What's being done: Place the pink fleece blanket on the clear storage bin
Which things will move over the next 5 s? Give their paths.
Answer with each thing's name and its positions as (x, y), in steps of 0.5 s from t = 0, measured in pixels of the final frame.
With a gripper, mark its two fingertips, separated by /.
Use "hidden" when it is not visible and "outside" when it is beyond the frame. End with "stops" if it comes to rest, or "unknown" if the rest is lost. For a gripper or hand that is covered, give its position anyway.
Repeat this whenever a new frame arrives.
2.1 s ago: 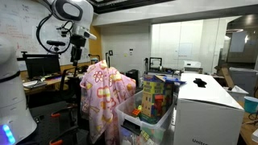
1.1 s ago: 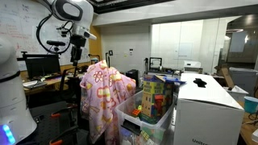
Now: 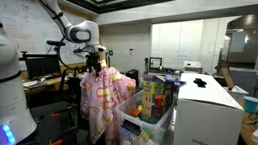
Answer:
pink fleece blanket: (106, 96) (107, 96) (109, 95) (106, 97) (105, 97) (107, 95) (109, 93) (110, 90) (112, 88) (114, 84) (116, 80)
gripper: (98, 76)/(91, 72) (103, 76)/(95, 74) (104, 76)/(100, 75) (102, 75)/(102, 75) (102, 75)/(102, 75) (104, 73)/(104, 73) (108, 66)/(108, 66) (111, 61)/(111, 61) (117, 55)/(117, 55) (122, 49)/(122, 49) (123, 39)/(123, 39)

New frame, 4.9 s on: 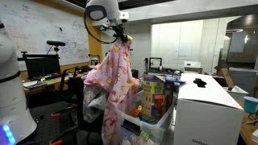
pink fleece blanket: (116, 81) (118, 78) (120, 76) (127, 76) (132, 75) (134, 77) (134, 78) (134, 79) (140, 77) (153, 72) (165, 68)
gripper: (123, 42)/(123, 42) (122, 31)/(122, 31) (126, 29)/(126, 29) (147, 37)/(147, 37) (155, 34)/(155, 34) (157, 33)/(157, 33) (156, 37)/(156, 37) (156, 37)/(156, 37) (163, 38)/(163, 38) (184, 32)/(184, 32) (206, 24)/(206, 24)

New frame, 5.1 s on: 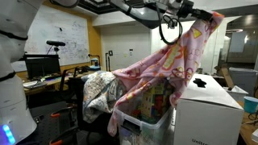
pink fleece blanket: (168, 66) (181, 61) (194, 55) (199, 65) (187, 73) (176, 81) (167, 88) (164, 92) stops
gripper: (213, 20)/(213, 20) outside outside outside (223, 16)/(223, 16) (200, 29)/(200, 29) (185, 53)/(185, 53) (169, 71)/(169, 71) (161, 73)/(161, 73) (178, 64)/(174, 62) (180, 49)/(172, 47)

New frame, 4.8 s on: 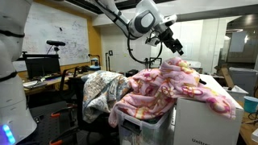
gripper: (182, 54)/(175, 52) (174, 46)/(167, 44) (165, 48)/(157, 46) (158, 53)/(151, 51) (158, 54)/(151, 52) (158, 54)/(151, 52) (149, 59)/(143, 56) (137, 59)/(130, 57) (135, 65)/(126, 64) (136, 67)/(127, 66) (134, 70)/(125, 69)

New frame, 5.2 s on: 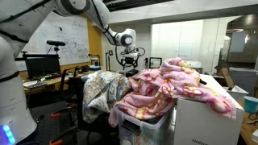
gripper: (134, 71)/(124, 70) (133, 73)/(123, 72) (132, 76)/(123, 75) (131, 76)/(122, 75) (132, 77)/(123, 77) (134, 78)/(125, 78) (135, 80)/(126, 81) (134, 83)/(127, 84) (132, 83)/(131, 83) (133, 79)/(133, 79) (137, 71)/(136, 71)

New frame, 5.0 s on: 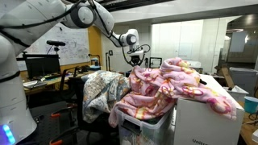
white floral quilt: (104, 93) (104, 93) (104, 93) (104, 93) (103, 93) (103, 93) (101, 93) (98, 93) (95, 92) (92, 92) (92, 92)
black office chair: (101, 111) (101, 111) (101, 111) (101, 111) (101, 111) (101, 111) (99, 111) (97, 111) (95, 111) stops
gripper: (137, 71)/(136, 71) (142, 62)/(142, 62) (147, 54)/(146, 54) (151, 51)/(151, 51) (155, 50)/(154, 49) (156, 50)/(156, 50) (153, 51)/(153, 51) (150, 51)/(151, 51) (148, 50)/(149, 50) (149, 49)/(150, 49) (157, 41)/(157, 41)

